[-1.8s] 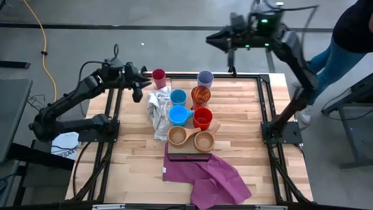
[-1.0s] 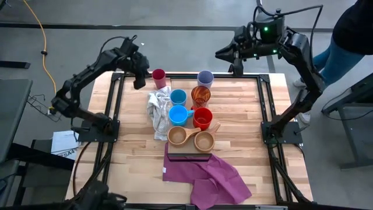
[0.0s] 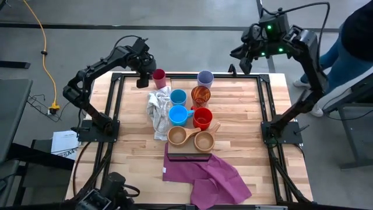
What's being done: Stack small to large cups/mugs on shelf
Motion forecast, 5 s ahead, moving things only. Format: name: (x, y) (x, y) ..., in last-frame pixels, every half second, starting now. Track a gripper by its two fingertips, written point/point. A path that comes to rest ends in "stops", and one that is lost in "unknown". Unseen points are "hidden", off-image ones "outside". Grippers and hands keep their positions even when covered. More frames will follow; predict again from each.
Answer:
pink plastic cup: (159, 79) (159, 79) (159, 79) (160, 79) (158, 72) (167, 59) (172, 68) (174, 75) (175, 77) stops
robot's left gripper: (152, 74)/(152, 79) (154, 76)/(154, 80) (157, 78)/(156, 83) (157, 78)/(157, 79) (154, 79)/(154, 79) (161, 59)/(161, 59) (164, 73)/(164, 73) (166, 79)/(166, 79) (168, 81)/(168, 81) (170, 83)/(170, 83) (170, 84)/(170, 84)

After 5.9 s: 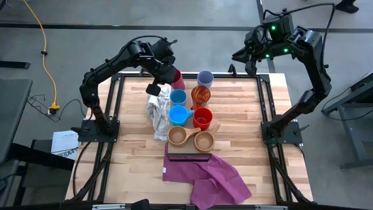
robot's left gripper: (170, 84)/(170, 84) (171, 84)/(171, 84) (171, 84)/(171, 84) (171, 84)/(171, 84) (172, 84)/(171, 84) (173, 82)/(172, 84) (175, 82)/(174, 84) (176, 81)/(175, 83) (175, 77)/(174, 79) (164, 73)/(164, 75) (159, 76)/(159, 78)
robot's right gripper: (232, 59)/(232, 57) (232, 59)/(232, 57) (232, 59)/(232, 57) (232, 59)/(232, 57) (232, 59)/(232, 57) (232, 59)/(232, 58) (232, 60)/(233, 58) (232, 60)/(233, 58) (232, 59)/(232, 58) (228, 76)/(228, 76) (216, 86)/(216, 86)

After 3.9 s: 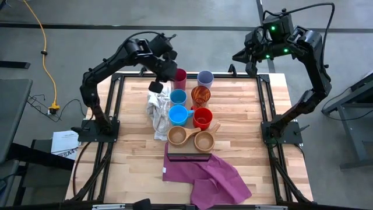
robot's left gripper: (175, 79)/(174, 81) (166, 72)/(166, 74) (160, 75)/(159, 78) (159, 76)/(159, 78) (159, 76)/(159, 78) (159, 76)/(159, 78) (159, 76)/(159, 78) (166, 67)/(166, 70) (135, 25)/(136, 29) (102, 40)/(103, 43) (111, 74)/(111, 77)
robot's right gripper: (232, 59)/(232, 58) (229, 71)/(229, 71) (217, 85)/(217, 85) (212, 83)/(212, 83) (210, 81)/(210, 81) (209, 80)/(209, 80) (209, 80)/(209, 80) (215, 65)/(215, 65) (261, 30)/(261, 30) (306, 49)/(306, 49) (283, 67)/(283, 67)

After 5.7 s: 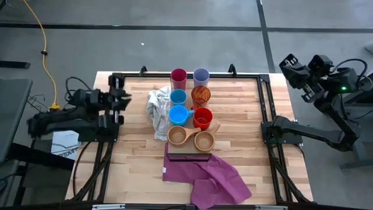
robot's left gripper: (131, 94)/(131, 97) (139, 116)/(139, 118) (141, 123)/(141, 126) (147, 129)/(147, 131) (152, 133)/(152, 135) (150, 137)/(150, 137) (150, 137)/(150, 137) (151, 135)/(151, 135) (151, 135)/(151, 135) (150, 133)/(150, 134) (148, 131)/(148, 132)
robot's right gripper: (280, 67)/(280, 67) (271, 68)/(271, 68) (262, 70)/(262, 70) (260, 70)/(260, 70) (252, 69)/(252, 69) (248, 68)/(248, 68) (249, 68)/(249, 68) (250, 68)/(250, 68) (251, 67)/(251, 67) (257, 70)/(257, 70) (269, 81)/(269, 81)

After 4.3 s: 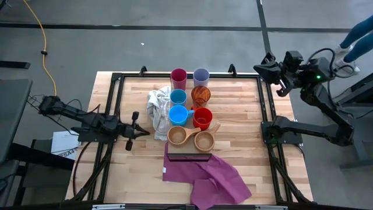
robot's right gripper: (253, 67)/(253, 67) (263, 79)/(263, 79) (271, 84)/(271, 84) (274, 78)/(274, 78) (265, 77)/(265, 77) (260, 78)/(260, 78) (256, 80)/(256, 80) (254, 82)/(254, 82) (248, 85)/(248, 85) (246, 88)/(246, 88) (241, 94)/(241, 94)

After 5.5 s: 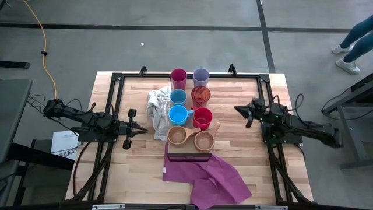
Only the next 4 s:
robot's right gripper: (234, 106)/(234, 106) (233, 126)/(233, 126) stops

